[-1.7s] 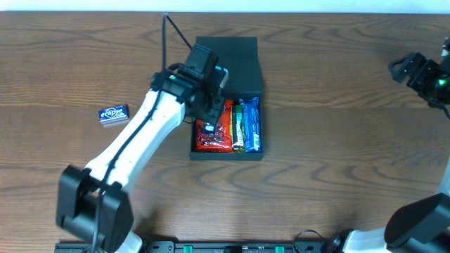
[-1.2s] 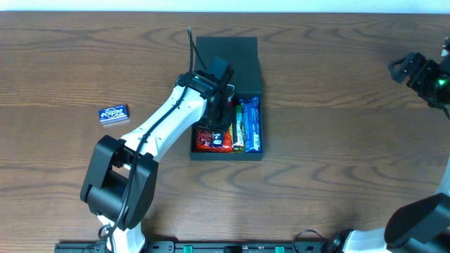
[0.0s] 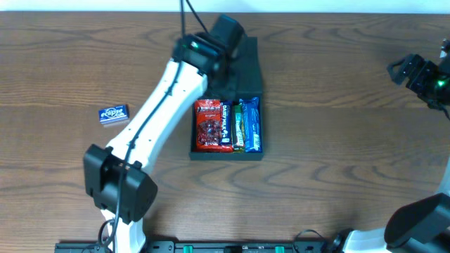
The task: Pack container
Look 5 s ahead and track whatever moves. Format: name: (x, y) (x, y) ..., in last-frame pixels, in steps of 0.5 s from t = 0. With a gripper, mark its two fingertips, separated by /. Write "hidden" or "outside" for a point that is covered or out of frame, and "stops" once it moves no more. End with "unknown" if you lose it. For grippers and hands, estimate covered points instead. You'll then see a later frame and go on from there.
blue Eclipse gum pack: (113, 115) (113, 115) (113, 115) (113, 115) (113, 115) (114, 115) (117, 109) (128, 100) (202, 92) (211, 118) (210, 120)
robot's left gripper: (210, 86)/(229, 89) (99, 106)/(112, 89) (122, 124)/(124, 107) (113, 121)/(116, 101) (114, 125)/(117, 105) (116, 122)/(118, 109) (116, 120)/(118, 109) (126, 98)/(131, 88) (198, 98)/(210, 96) (209, 120)/(221, 120) (206, 123)/(218, 124)
robot's right gripper: (390, 67)/(417, 85) (386, 73)/(413, 92) (382, 79)/(409, 99) (381, 81)/(407, 102) (380, 83)/(406, 104) (380, 83)/(406, 104) (380, 83)/(406, 104) (380, 82)/(407, 103) (382, 81)/(409, 102) (385, 77)/(413, 97) (385, 77)/(413, 97)

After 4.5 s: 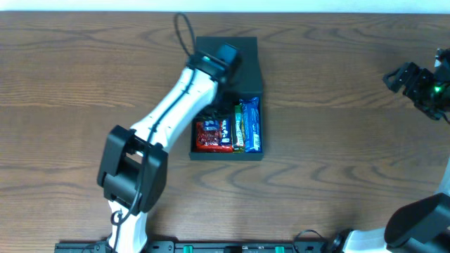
dark green box with hinged lid: (226, 99) (226, 99) (226, 99) (226, 99) (226, 99) (227, 99) (229, 98) (229, 96) (230, 89) (230, 94) (228, 116)
robot's left gripper: (207, 119)/(220, 119) (205, 124)/(217, 124) (201, 120)/(223, 122) (161, 58)/(161, 57) (188, 88)/(188, 88) (198, 89)/(198, 89) (201, 86)/(202, 86) (198, 63)/(198, 63) (199, 51)/(199, 51) (195, 56)/(195, 56) (192, 69)/(193, 69)
robot's right gripper: (385, 77)/(413, 97) (385, 77)/(413, 97) (385, 76)/(413, 96) (324, 71)/(324, 71) (272, 94)/(272, 94) (261, 89)/(261, 89) (256, 80)/(256, 80) (257, 72)/(257, 72) (264, 50)/(264, 50) (267, 68)/(267, 68) (271, 80)/(271, 80)

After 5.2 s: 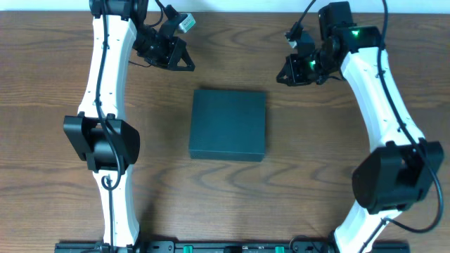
robot's left gripper: (192, 68)/(192, 68) (179, 65)/(179, 65) (169, 63)/(169, 63) (145, 137)/(146, 137) (140, 168)/(172, 180) (139, 167)/(174, 180) (131, 161)/(168, 174) (115, 161)/(152, 167) (121, 163)/(155, 168) stops
robot's right gripper: (279, 79)/(279, 79) (290, 59)/(290, 59) (304, 75)/(304, 75) (333, 128)/(333, 128) (308, 171)/(345, 156) stops

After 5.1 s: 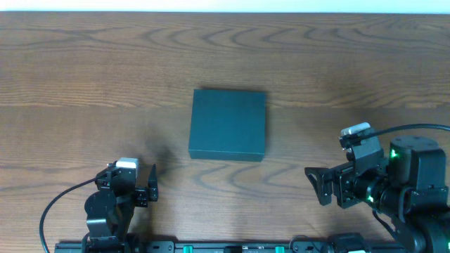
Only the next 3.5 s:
robot's right gripper: (307, 170)/(345, 156) (314, 164)/(355, 148) (307, 184)/(344, 168) (300, 189)/(334, 174) (298, 189)/(331, 175) stops

